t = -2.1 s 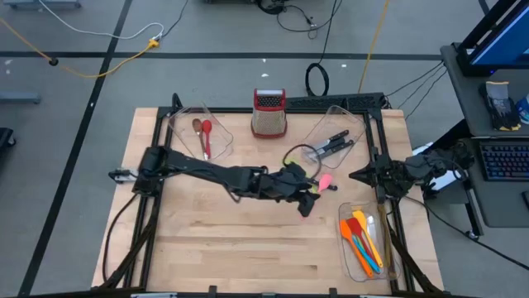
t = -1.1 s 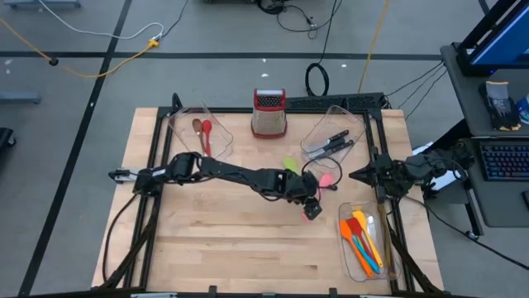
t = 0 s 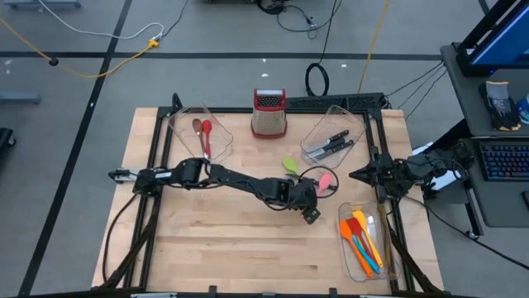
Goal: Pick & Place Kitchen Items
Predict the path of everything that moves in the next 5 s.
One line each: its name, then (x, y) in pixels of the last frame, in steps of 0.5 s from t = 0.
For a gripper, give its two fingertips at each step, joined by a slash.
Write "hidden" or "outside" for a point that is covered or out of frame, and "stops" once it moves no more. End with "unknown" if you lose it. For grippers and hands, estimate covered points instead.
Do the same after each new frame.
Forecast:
pink silicone spatula: (317, 195) (315, 195) (315, 195) (315, 195) (315, 193) (323, 175) (338, 151) (344, 149) stops
robot's left gripper: (307, 197)/(315, 206) (302, 200)/(309, 208) (304, 201)/(307, 205) (306, 204)/(307, 205) (311, 200)/(311, 200) (316, 184)/(316, 184) (327, 158)/(327, 158) (337, 160)/(337, 160) (337, 163)/(337, 163) (337, 167)/(337, 167) (334, 167)/(334, 167)
robot's right gripper: (349, 175)/(349, 175) (349, 175)/(349, 175) (349, 175)/(349, 175) (349, 175)/(349, 175) (349, 175)/(349, 175) (349, 175)/(349, 175) (351, 166)/(351, 165) (351, 164)/(349, 155) (344, 162)/(341, 148) (338, 159)/(334, 147) (334, 151)/(333, 147)

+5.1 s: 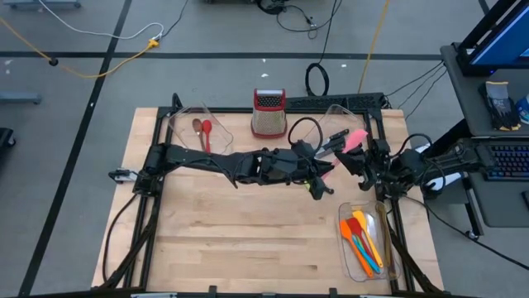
pink silicone spatula: (345, 152) (346, 150) (347, 147) (350, 167) (363, 195) (371, 219) (373, 239) (372, 245) (369, 245) (359, 246) (360, 244)
robot's left gripper: (333, 168)/(333, 168) (332, 167)/(334, 170) (306, 159)/(313, 171) (281, 156)/(288, 167) (281, 161)/(287, 171) (280, 157)/(287, 166) (281, 153)/(287, 163) (282, 158)/(287, 168) (282, 164)/(287, 174) stops
robot's right gripper: (334, 149)/(334, 149) (334, 148)/(334, 148) (338, 143)/(338, 143) (337, 162)/(337, 161) (354, 199)/(354, 199) (368, 216)/(368, 216) (364, 241)/(365, 241) (366, 246)/(366, 246) (363, 242)/(364, 242) (363, 240)/(365, 239) (363, 245)/(366, 243)

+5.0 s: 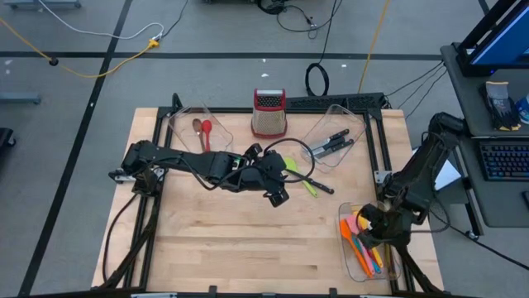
robot's left gripper: (282, 165)/(288, 175) (281, 167)/(287, 177) (278, 178)/(282, 189) (279, 183)/(283, 194) (257, 176)/(260, 186) (235, 175)/(236, 185) (215, 173)/(215, 182) (207, 174)/(207, 183) stops
robot's right gripper: (363, 245)/(366, 243) (352, 232)/(352, 232) (342, 209)/(342, 209) (332, 202)/(332, 202) (316, 189)/(316, 189) (304, 180)/(304, 180) (308, 180)/(308, 180) (311, 184)/(311, 184) (313, 193)/(314, 188) (315, 192)/(317, 184) (314, 187)/(317, 179)

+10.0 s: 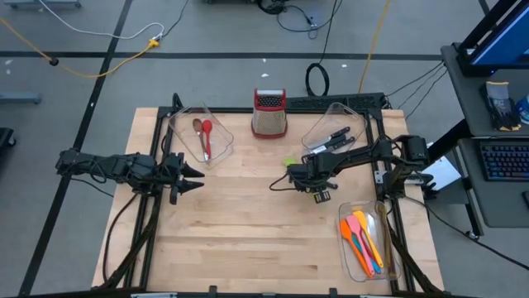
black-handled knife: (313, 179) (317, 182) (318, 184) (319, 183) (319, 183) (321, 184) (313, 176) (305, 150) (317, 130) (326, 127) (334, 125)
robot's right gripper: (315, 186)/(313, 179) (318, 186)/(317, 181) (317, 187)/(315, 181) (324, 189)/(322, 180) (323, 190)/(322, 182) (325, 188)/(325, 186) (321, 189)/(321, 186) (299, 161)/(300, 159) (319, 120)/(321, 119) (330, 111)/(331, 108) (342, 124)/(342, 122)

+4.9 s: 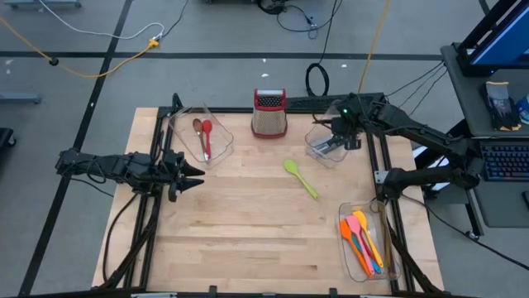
black-handled knife: (334, 124) (334, 129) (333, 135) (334, 137) (334, 136) (334, 137) stops
robot's right gripper: (341, 123)/(341, 121) (344, 130)/(343, 128) (344, 134)/(342, 132) (343, 137)/(342, 135) (345, 135)/(344, 133) (342, 136)/(341, 134) (340, 140)/(339, 138) (339, 139)/(336, 135) (344, 129)/(341, 125) (340, 122)/(340, 122) (306, 136)/(306, 136)

